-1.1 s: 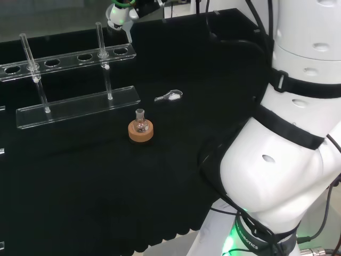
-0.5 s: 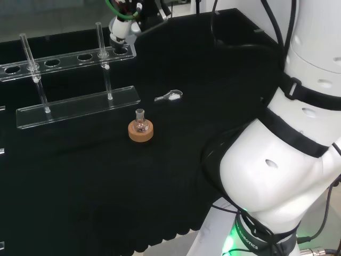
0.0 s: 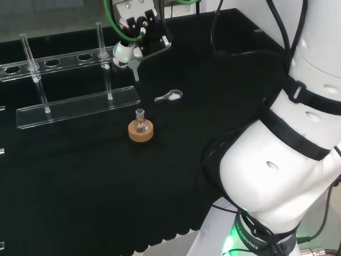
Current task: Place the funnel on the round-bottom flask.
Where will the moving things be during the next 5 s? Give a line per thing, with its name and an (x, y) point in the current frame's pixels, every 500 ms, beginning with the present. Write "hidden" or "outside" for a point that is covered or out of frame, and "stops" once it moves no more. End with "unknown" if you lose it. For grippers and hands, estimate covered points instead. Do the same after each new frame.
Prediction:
translucent plastic funnel: (129, 58) (130, 74) (133, 82) (137, 87) (138, 88) (136, 89) (138, 91) (137, 94) (136, 97) (135, 99) (134, 102)
robot's hand: (127, 55) (128, 71) (130, 82) (136, 85) (136, 85) (133, 87) (135, 88) (133, 91) (130, 96) (131, 98) (127, 103)

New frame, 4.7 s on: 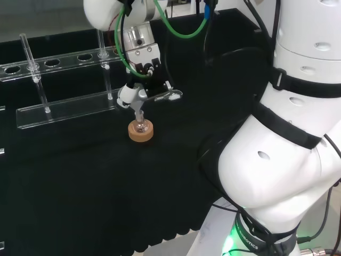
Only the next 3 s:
robot's hand: (129, 100) (127, 103) (130, 102) (130, 102) (137, 101) (134, 100) (125, 82)

